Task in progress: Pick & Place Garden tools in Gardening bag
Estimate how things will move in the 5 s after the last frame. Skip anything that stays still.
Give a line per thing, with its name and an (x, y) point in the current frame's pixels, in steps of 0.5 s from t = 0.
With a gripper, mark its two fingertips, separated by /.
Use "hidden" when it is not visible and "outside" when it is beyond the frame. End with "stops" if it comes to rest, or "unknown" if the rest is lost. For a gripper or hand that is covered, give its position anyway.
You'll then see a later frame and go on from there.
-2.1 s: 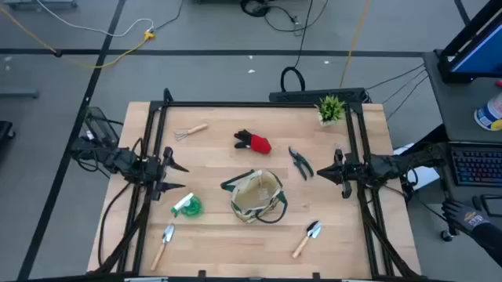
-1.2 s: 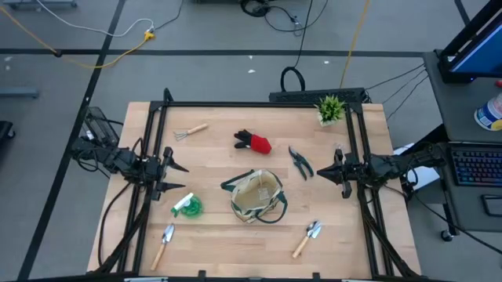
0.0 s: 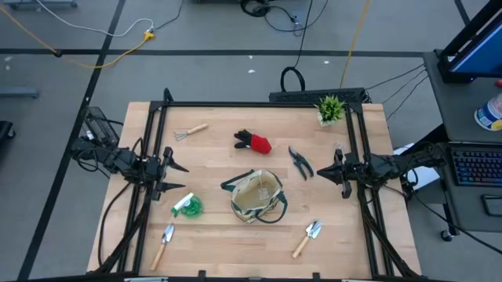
robot's left gripper: (189, 172)/(186, 186) (189, 172)/(186, 186) (189, 172)/(186, 186) (189, 172)/(185, 186) (188, 170)/(184, 184) (188, 170)/(184, 184) (189, 167)/(186, 180) (189, 157)/(189, 170) stops
robot's right gripper: (317, 172)/(317, 172) (317, 170)/(317, 170) (317, 170)/(317, 170) (317, 170)/(317, 170) (319, 167)/(319, 167) (321, 165)/(321, 165) (319, 162)/(319, 162) (310, 157)/(310, 157) (289, 151)/(289, 151) (271, 142)/(271, 142) (263, 137)/(263, 135)

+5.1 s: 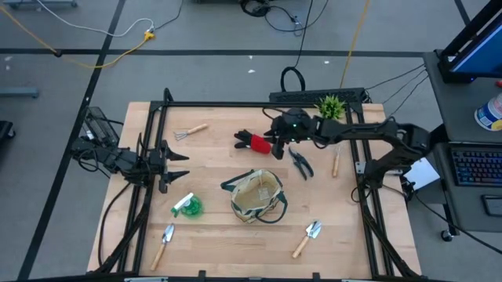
red and black glove: (253, 142) (253, 142) (253, 142) (252, 142) (252, 142) (252, 141) (251, 138) (250, 136) (249, 142) (248, 161) (247, 180)
robot's right gripper: (262, 139)/(264, 135) (260, 144)/(265, 133) (258, 149)/(264, 138) (259, 151)/(265, 141) (260, 149)/(264, 142) (261, 147)/(262, 145) (259, 136)/(260, 135) (258, 126)/(259, 125) (256, 155)/(256, 154) (257, 178)/(256, 176) (256, 185)/(256, 183)

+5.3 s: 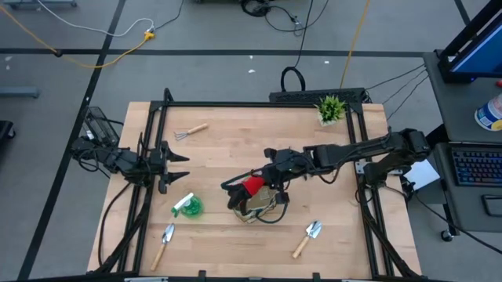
robot's right gripper: (256, 185)/(256, 183) (259, 181)/(259, 179) (261, 175)/(260, 173) (261, 170)/(260, 169) (262, 176)/(261, 175) (259, 178)/(257, 177) (256, 176)/(254, 175) (256, 176)/(252, 175) stops

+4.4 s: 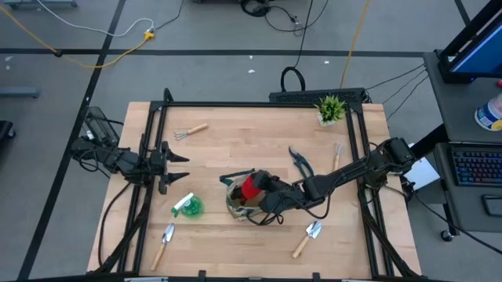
red and black glove: (247, 190) (249, 190) (253, 198) stops
robot's left gripper: (190, 161)/(190, 174) (190, 161)/(190, 174) (190, 161)/(190, 174) (190, 161)/(190, 173) (190, 161)/(190, 173) (188, 157)/(187, 169) (187, 156)/(186, 168) (186, 154)/(182, 164) (190, 155)/(187, 165) (199, 160)/(199, 171) (199, 172)/(201, 183)
robot's right gripper: (255, 177)/(252, 175) (257, 175)/(252, 172) (260, 169)/(253, 165) (265, 154)/(266, 144) (281, 140)/(288, 127) (290, 145)/(297, 132) (294, 156)/(298, 143) (307, 153)/(310, 141) (313, 154)/(315, 143) (313, 157)/(315, 147) (314, 158)/(315, 148)

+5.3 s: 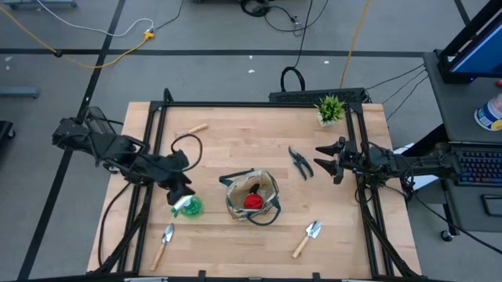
robot's left gripper: (192, 183)/(196, 193) (181, 196)/(185, 205) (180, 197)/(183, 207) (176, 194)/(181, 206) (176, 193)/(184, 209) (178, 191)/(186, 208) (178, 191)/(187, 208) (176, 191)/(185, 208) (176, 192)/(183, 205) (179, 197)/(180, 199) (180, 198)/(181, 200)

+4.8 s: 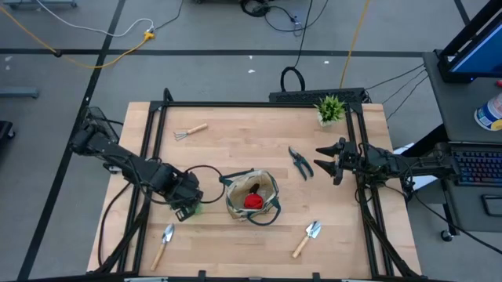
green spray bottle: (191, 203) (203, 196) (215, 189) (237, 177) (250, 174) (251, 183) (254, 182) (255, 181) (256, 184) stops
robot's left gripper: (177, 198)/(179, 201) (182, 193)/(183, 196) (198, 182)/(199, 185) (222, 166)/(223, 169) (238, 173)/(239, 176) (236, 178)/(237, 181) (242, 177)/(242, 179) (242, 178)/(242, 181) (246, 182)/(246, 185) stops

